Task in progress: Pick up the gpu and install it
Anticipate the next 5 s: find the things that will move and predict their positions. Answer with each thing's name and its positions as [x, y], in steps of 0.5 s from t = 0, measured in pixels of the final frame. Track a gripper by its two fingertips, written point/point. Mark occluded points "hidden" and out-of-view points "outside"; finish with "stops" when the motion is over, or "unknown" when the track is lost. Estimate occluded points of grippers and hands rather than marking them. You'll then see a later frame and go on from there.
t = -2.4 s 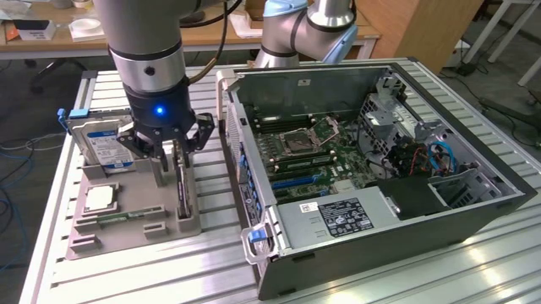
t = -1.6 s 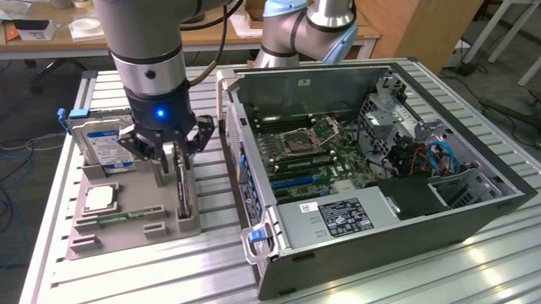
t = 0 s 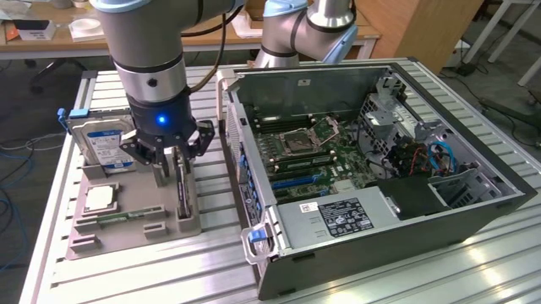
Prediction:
gripper: [188, 172]/[169, 175] [188, 173]/[169, 176] [188, 174]/[170, 177] [189, 175]/[170, 178] [189, 177]/[170, 180] [189, 178]/[171, 182] [189, 180]/[171, 183] [190, 181]/[171, 185] stops

